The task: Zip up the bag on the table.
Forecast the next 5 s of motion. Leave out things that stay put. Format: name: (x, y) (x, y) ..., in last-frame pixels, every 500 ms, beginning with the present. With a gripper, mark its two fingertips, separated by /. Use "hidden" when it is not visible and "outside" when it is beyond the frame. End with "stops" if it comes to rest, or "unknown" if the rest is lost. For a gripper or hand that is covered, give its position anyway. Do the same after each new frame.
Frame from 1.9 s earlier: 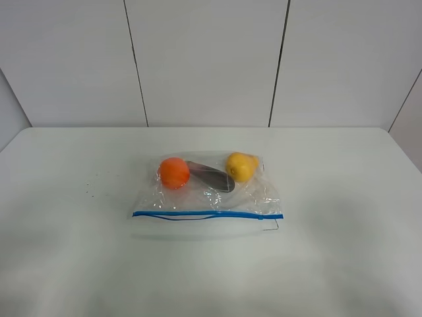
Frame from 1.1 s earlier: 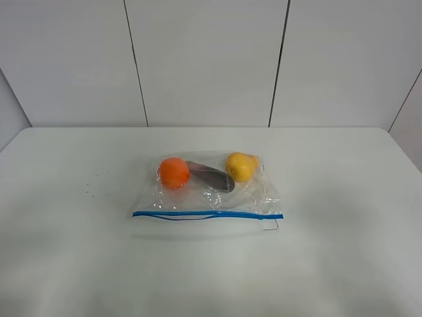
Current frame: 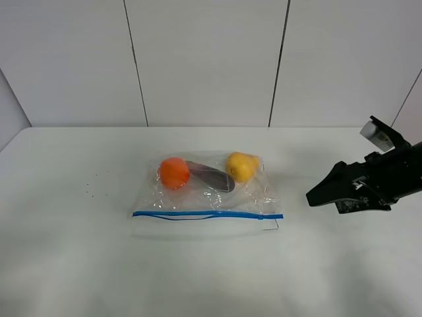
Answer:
yellow pear: (241, 167) (241, 167) (241, 167) (241, 167) (241, 167) (241, 167) (241, 167) (241, 167) (242, 168) (244, 171) (254, 174)
right gripper: (308, 200)/(338, 208) (296, 207)/(309, 225) (293, 194)/(304, 212) (293, 192)/(305, 211) (285, 193)/(301, 210) (264, 193)/(282, 209) (258, 196)/(270, 206) (263, 200)/(267, 205) (263, 203)/(266, 205) (262, 203)/(264, 205) (272, 190)/(274, 193)

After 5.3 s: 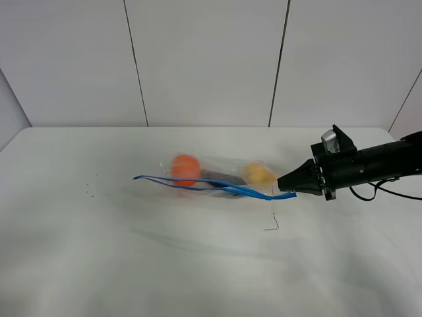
left gripper: outside outside outside outside outside (165, 86)/(185, 162) (237, 156)/(240, 202) (264, 179)/(263, 208) (261, 184)/(261, 203) (260, 189)/(260, 196) (256, 187)/(256, 193)

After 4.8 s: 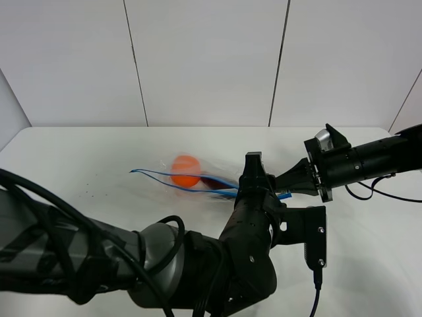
clear zip bag with blue zipper: (212, 178) (212, 178) (212, 178) (213, 179) (220, 183) stops
left gripper: (255, 185)/(255, 193) (258, 191)/(258, 194) (259, 193)/(259, 196) (248, 192)/(248, 194) (237, 197)/(237, 199) (189, 185)/(189, 187) (164, 187)/(164, 190) (153, 183)/(153, 186) (144, 179)/(144, 181) (140, 176)/(141, 181) (137, 170)/(141, 187)
right gripper: (272, 184)/(274, 186) (272, 183)/(274, 186) (271, 184)/(273, 186) (273, 185)/(275, 187) (284, 187)/(286, 190) stops

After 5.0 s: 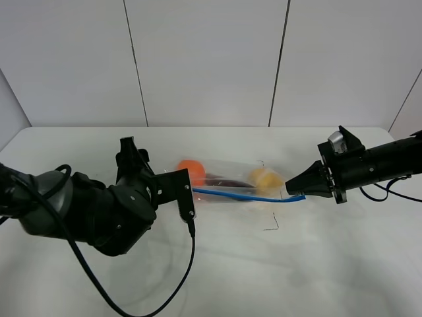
left gripper: (137, 170)/(141, 187) (135, 163)/(142, 191) (130, 161)/(142, 190) (118, 134)/(138, 170) (73, 63)/(104, 106) (12, 52)/(48, 93) outside outside outside outside outside

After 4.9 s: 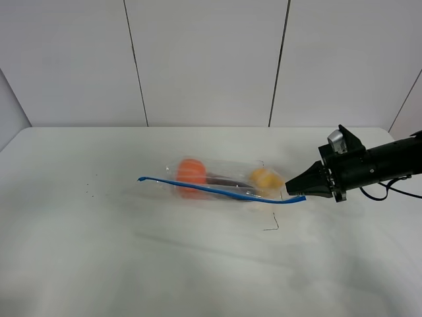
clear zip bag with blue zipper: (222, 181) (222, 181) (222, 181) (222, 181) (224, 183) (224, 190) (224, 201) (224, 206) stops
orange fruit: (191, 174) (191, 174) (191, 174) (191, 174) (191, 176) (191, 179) (191, 181) (191, 185) stops
dark purple eggplant: (229, 187) (229, 187) (229, 187) (229, 187) (229, 188) (230, 190) (231, 192) (230, 194) stops
yellow pear: (266, 181) (266, 181) (266, 181) (266, 181) (266, 184) (266, 186) stops
right gripper: (286, 187)/(288, 190) (286, 187)/(288, 190) (286, 187)/(288, 190) (286, 187)/(288, 190) (284, 183)/(291, 193) (280, 177)/(296, 201) (287, 186)/(309, 207) (330, 190)/(368, 196) (353, 182)/(403, 177) (367, 148)/(407, 142) (408, 98)/(421, 92)

